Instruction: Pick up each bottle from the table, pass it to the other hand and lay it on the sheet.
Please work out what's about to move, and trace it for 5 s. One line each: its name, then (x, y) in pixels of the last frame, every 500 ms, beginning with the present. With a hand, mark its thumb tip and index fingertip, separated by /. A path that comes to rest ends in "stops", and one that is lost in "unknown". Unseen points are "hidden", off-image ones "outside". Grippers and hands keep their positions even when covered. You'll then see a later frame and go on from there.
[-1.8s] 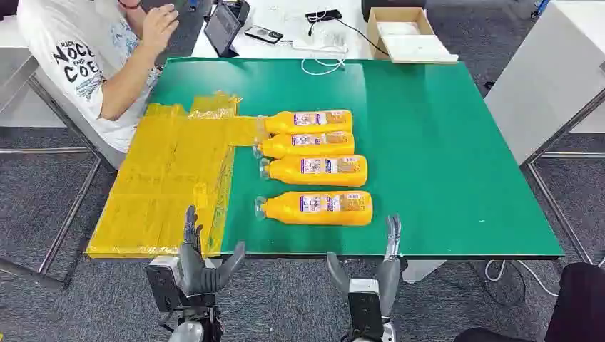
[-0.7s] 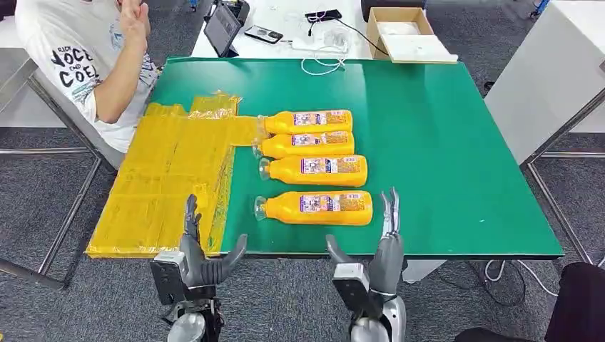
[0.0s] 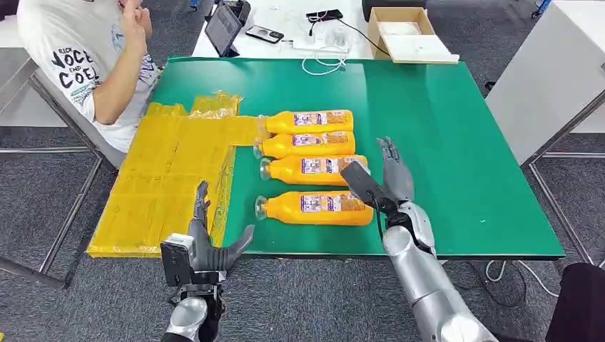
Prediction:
orange bottle: (317, 208) (317, 208) (317, 208) (317, 208) (316, 207) (314, 205) (311, 204) (315, 173) (352, 133) (349, 151) (263, 203)
orange bottle: (316, 170) (316, 170) (316, 170) (316, 170) (316, 168) (316, 166) (316, 166) (316, 166) (316, 166) (324, 182) (334, 207)
left robot hand: (251, 226)/(204, 182) (250, 225)/(203, 183) (249, 224)/(201, 183) (247, 225)/(200, 185) (248, 226)/(202, 186) (251, 227)/(206, 188) (253, 228)/(208, 188) (250, 228)/(204, 188) (246, 226)/(200, 187) (254, 225)/(210, 185) (265, 228)/(232, 179)
right robot hand: (346, 180)/(380, 140) (320, 200)/(338, 153) (294, 221)/(296, 165) (313, 225)/(314, 173) (330, 227)/(331, 176) (338, 226)/(340, 182) (338, 226)/(340, 188) (337, 209)/(354, 169) (356, 187)/(399, 150) (351, 204)/(394, 168) (287, 246)/(306, 200)
person's right hand: (128, 4)/(138, 0) (127, 8)/(138, 1) (127, 11)/(137, 3) (135, 20)/(147, 15) (140, 22)/(154, 17) (135, 11)/(150, 8) (133, 2)/(147, 1) (154, 26)/(167, 25) (214, 92)/(225, 101) (275, 171)/(284, 188) (276, 190)/(286, 200)
person's left hand: (143, 13)/(147, 9) (142, 14)/(147, 11) (141, 15)/(146, 12) (152, 22)/(164, 26) (176, 40)/(185, 46) (186, 52)/(190, 56) (184, 54)/(189, 58) (185, 51)/(190, 54) (186, 48)/(192, 51) outside outside

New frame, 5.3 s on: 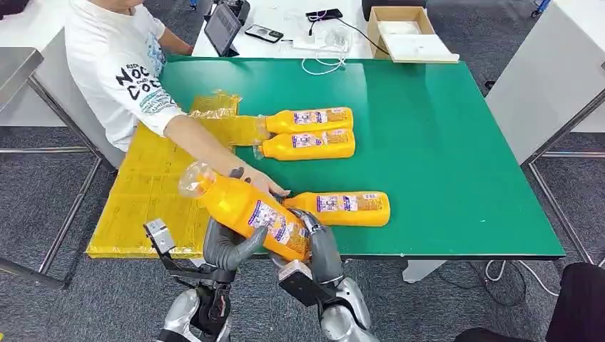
orange bottle: (250, 214) (242, 218) (240, 218) (225, 204) (195, 169) (177, 159) (162, 180) (163, 187) (171, 193) (176, 197) (176, 197)
left robot hand: (265, 228)/(239, 169) (270, 229)/(242, 175) (268, 226)/(251, 191) (255, 210)/(231, 186) (216, 177)/(187, 155) (191, 176)/(177, 136) (187, 194)/(175, 156) (189, 200)/(178, 162) (201, 204)/(188, 164) (210, 207)/(196, 164) (208, 197)/(189, 157)
right robot hand: (273, 256)/(293, 211) (269, 262)/(281, 214) (264, 262)/(279, 214) (255, 262)/(274, 199) (277, 244)/(295, 179) (314, 228)/(328, 159) (320, 225)/(332, 157) (311, 225)/(328, 158) (284, 225)/(318, 161) (267, 226)/(311, 164) (266, 227)/(308, 166)
person's right hand: (280, 188)/(288, 194) (151, 40)/(161, 53) (161, 43)/(174, 52) (161, 45)/(173, 54) (161, 45)/(173, 54) (159, 43)/(171, 53) (157, 43)/(168, 54) (159, 54)/(167, 64) (160, 57)/(169, 69) (154, 80)/(161, 90) (140, 132)/(144, 140)
second person's hand: outside outside outside outside outside (512, 322)/(488, 314) (502, 321)/(479, 314) (505, 322)/(478, 317) (510, 324)/(481, 319) (524, 325)/(490, 316) (550, 327)/(515, 316)

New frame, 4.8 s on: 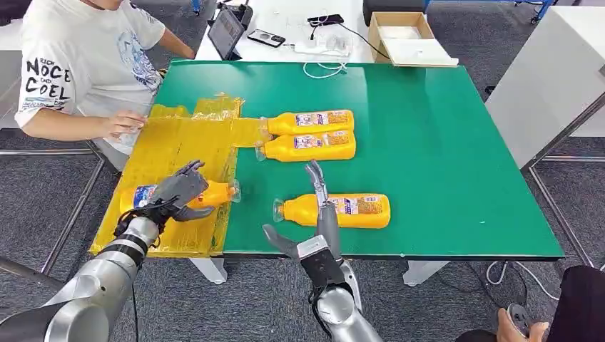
orange bottle: (176, 197) (176, 197) (180, 149) (190, 101) stops
orange bottle: (333, 210) (333, 210) (333, 210) (333, 210) (332, 209) (328, 207) (324, 203) (321, 201) (307, 209) (326, 177) (362, 132)
left robot hand: (213, 209)/(200, 162) (197, 175)/(166, 145) (187, 169)/(129, 140) (196, 182)/(134, 145) (204, 184)/(145, 144) (221, 183)/(167, 142) (231, 183)/(179, 142) (233, 184)/(181, 143) (238, 192)/(190, 145) (237, 196)/(190, 154) (225, 195)/(176, 163)
right robot hand: (266, 227)/(309, 165) (267, 228)/(306, 167) (300, 221)/(322, 165) (336, 214)/(355, 168) (348, 225)/(356, 174) (359, 229)/(361, 181) (362, 229)/(361, 185) (359, 228)/(358, 187) (345, 237)/(344, 196) (348, 219)/(366, 180) (363, 192)/(405, 157)
person's right hand: (142, 115)/(147, 121) (137, 164)/(139, 178) (132, 138)/(135, 151) (158, 87)/(152, 97) (148, 41)/(159, 52) (149, 50)/(159, 61) (149, 54)/(158, 66) (149, 54)/(158, 66) (147, 53)/(156, 65) (196, 87)/(203, 99) (259, 130)/(265, 145)
second person's hand: (543, 324)/(501, 310) (565, 333)/(544, 327) outside outside outside outside outside outside outside outside outside

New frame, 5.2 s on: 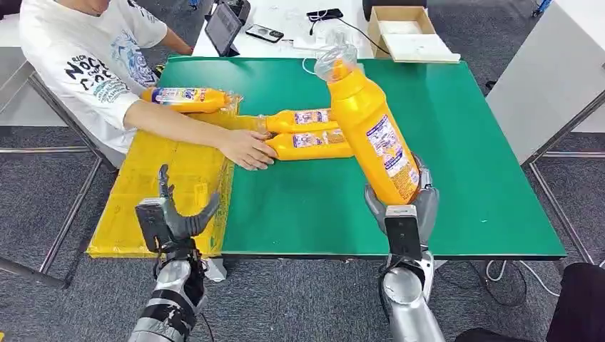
orange bottle: (371, 127) (327, 155) (277, 185) (267, 189) (238, 215) (233, 219) (232, 218) (229, 217) (220, 205) (187, 162) (189, 157)
orange bottle: (308, 145) (309, 201) (321, 213) stops
left robot hand: (216, 194)/(164, 165) (255, 212)/(235, 162) (267, 228)/(246, 185) (269, 236)/(248, 190) (259, 235)/(254, 173) (258, 238)/(252, 179) (262, 231)/(255, 186) (259, 226)/(247, 194) (250, 213)/(237, 183) (220, 166)/(199, 141) (203, 180)/(192, 132)
right robot hand: (369, 188)/(416, 158) (342, 205)/(377, 164) (305, 232)/(330, 185) (295, 239)/(317, 191) (273, 254)/(283, 205) (268, 255)/(276, 207) (266, 255)/(273, 209) (263, 256)/(270, 207) (261, 256)/(272, 201) (269, 247)/(290, 185) (320, 231)/(332, 162)
person's right hand: (269, 136)/(277, 154) (271, 188)/(270, 207) (274, 214)/(280, 223) (178, 51)/(190, 57) (134, 37)/(145, 46) (132, 25)/(143, 29) (132, 18)/(143, 21) (134, 25)/(144, 28) (141, 32)/(150, 36) (141, 35)/(151, 39) (140, 38)/(149, 43)

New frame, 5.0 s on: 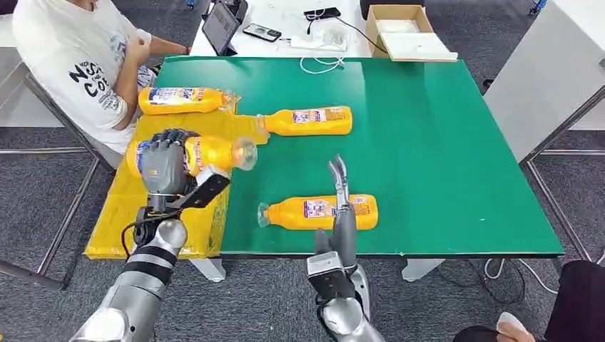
orange bottle: (189, 157) (177, 186) (181, 189) (184, 193) (187, 193) (189, 188) (185, 146) (182, 120) stops
orange bottle: (320, 213) (320, 213) (320, 213) (320, 213) (320, 213) (320, 211) (321, 205) (321, 200) (320, 196) (320, 183) (338, 145)
left robot hand: (203, 180)/(192, 132) (195, 203)/(181, 162) (199, 205)/(183, 162) (203, 208)/(185, 162) (201, 180)/(195, 154) (192, 168)/(172, 149) (199, 173)/(159, 145) (213, 179)/(169, 143) (221, 180)/(178, 143) (226, 182)/(183, 144) (230, 187)/(189, 152)
right robot hand: (320, 231)/(332, 162) (318, 225)/(345, 158) (301, 222)/(341, 159) (284, 219)/(337, 160) (283, 220)/(325, 162) (303, 216)/(330, 167) (330, 219)/(342, 172) (339, 222)/(342, 174) (339, 220)/(339, 177) (337, 212)/(342, 176) (340, 190)/(366, 152)
person's right hand: (140, 38)/(149, 43) (143, 38)/(152, 42) (145, 38)/(155, 41) (147, 39)/(157, 41) (137, 52)/(151, 56) (142, 119)/(147, 131) (147, 130)/(145, 146) (142, 67)/(149, 80) (141, 42)/(152, 52) (144, 47)/(153, 54) (147, 45)/(158, 53)
second person's hand: (523, 331)/(499, 323) (506, 331)/(482, 325) (521, 330)/(490, 324) (537, 330)/(497, 323) (549, 332)/(514, 322) (558, 332)/(532, 329) (560, 333)/(538, 334) outside outside outside outside

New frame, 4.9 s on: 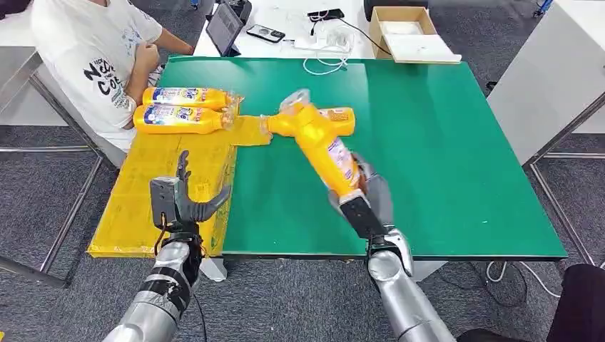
orange bottle: (324, 148) (391, 131) (341, 160) (291, 189) (240, 217) (244, 217) (244, 216) (213, 177) (192, 166) (175, 165) (169, 189)
orange bottle: (307, 122) (307, 122) (307, 122) (307, 122) (307, 122) (310, 124) (317, 188) (321, 205) stops
left robot hand: (228, 187)/(185, 151) (240, 188)/(205, 155) (245, 201)/(220, 160) (250, 214)/(235, 166) (255, 228)/(251, 171) (261, 221)/(253, 187) (263, 216)/(252, 188) (239, 175)/(205, 162) (220, 173)/(193, 150) (204, 182)/(191, 142) (199, 210)/(194, 171)
right robot hand: (332, 193)/(353, 154) (374, 177)/(420, 144) (336, 202)/(369, 165) (297, 228)/(318, 187) (259, 254)/(268, 209) (259, 253)/(268, 207) (258, 251)/(263, 198) (256, 245)/(281, 187) (275, 236)/(299, 175) (299, 226)/(316, 161) (305, 222)/(320, 157)
person's right hand: (147, 44)/(158, 53) (147, 45)/(158, 54) (143, 40)/(154, 49) (139, 35)/(150, 44) (135, 30)/(146, 39) (271, 103)/(269, 121) (299, 177)/(289, 194) (258, 111)/(263, 122) (205, 66)/(214, 75) (151, 35)/(160, 43) (144, 34)/(153, 41)

